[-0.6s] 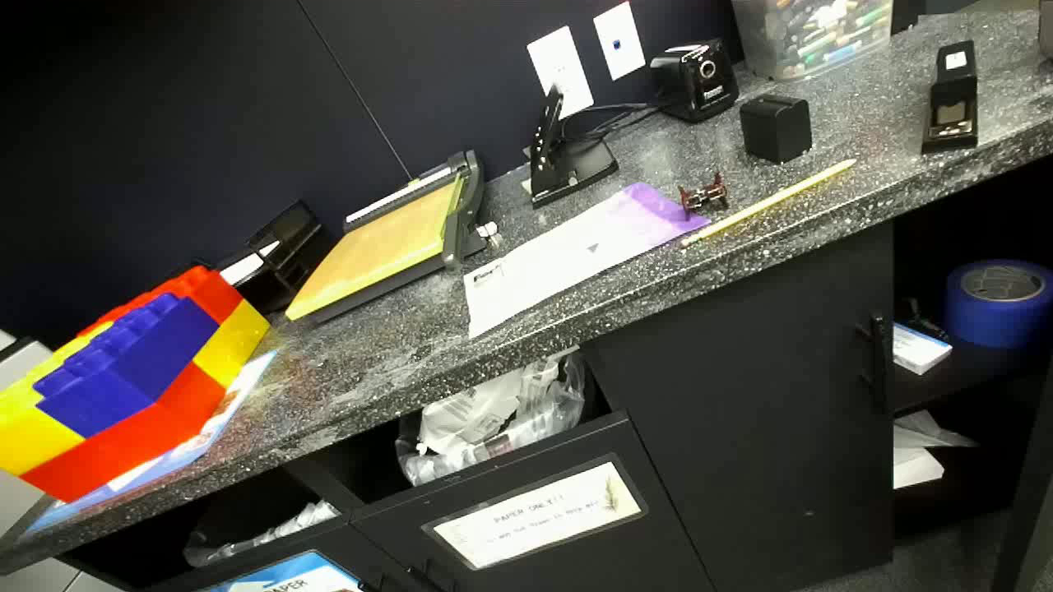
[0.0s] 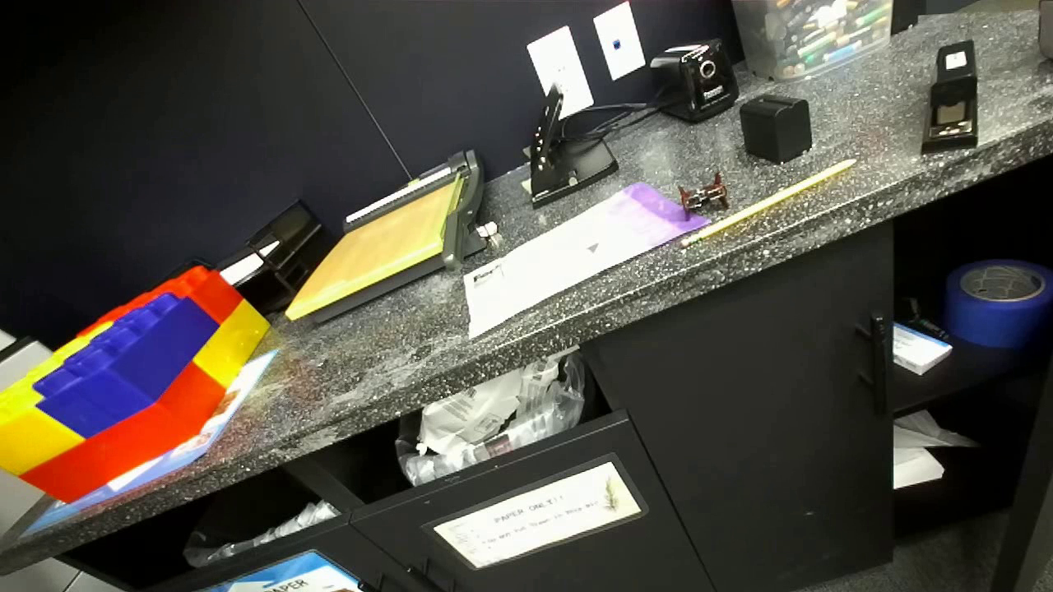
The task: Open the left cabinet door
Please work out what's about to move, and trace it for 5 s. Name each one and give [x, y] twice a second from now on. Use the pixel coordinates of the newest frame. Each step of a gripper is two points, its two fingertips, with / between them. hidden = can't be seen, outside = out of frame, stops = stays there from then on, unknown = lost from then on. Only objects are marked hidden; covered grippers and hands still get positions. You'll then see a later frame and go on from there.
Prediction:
black cabinet door: [765, 426] [765, 426] [765, 426] [765, 426] [765, 426] [765, 426] [764, 428] [762, 431] [762, 434] [760, 434] [736, 440]
robot gripper: outside outside outside outside outside [917, 459]/[1025, 469] [864, 449]/[965, 457] [843, 446]/[944, 456] [829, 437]/[933, 450] [830, 434]/[932, 449] [802, 448]/[904, 459]

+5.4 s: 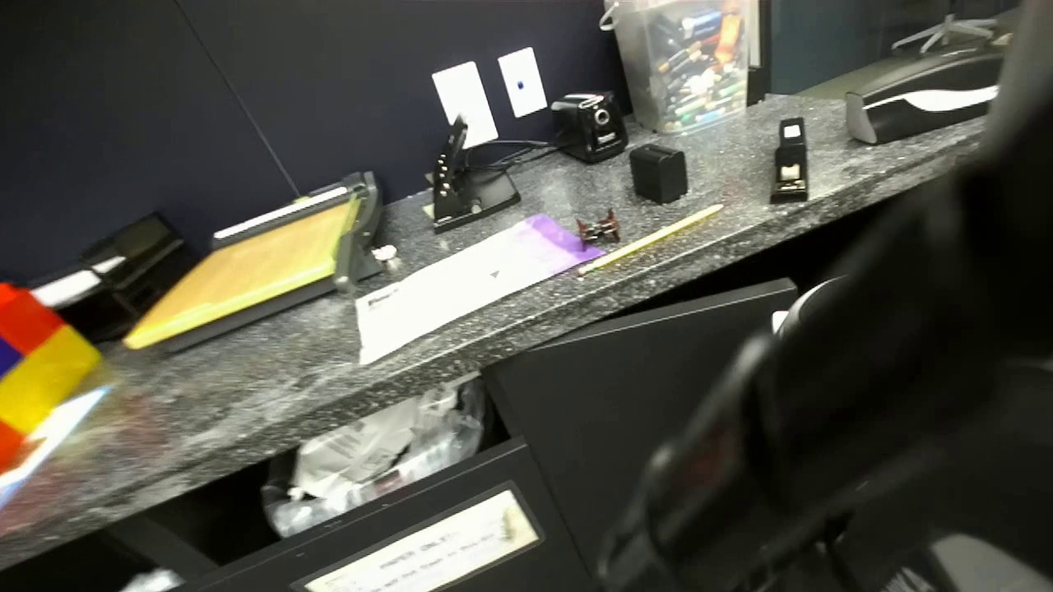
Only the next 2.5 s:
black cabinet door: [660, 462] [525, 474] [412, 476] [435, 422] [424, 426] [424, 426]
robot gripper: [726, 483]/[828, 488] [606, 532]/[719, 536] [492, 550]/[613, 558] [430, 414]/[542, 449] [426, 437]/[538, 468] [426, 436]/[538, 467]

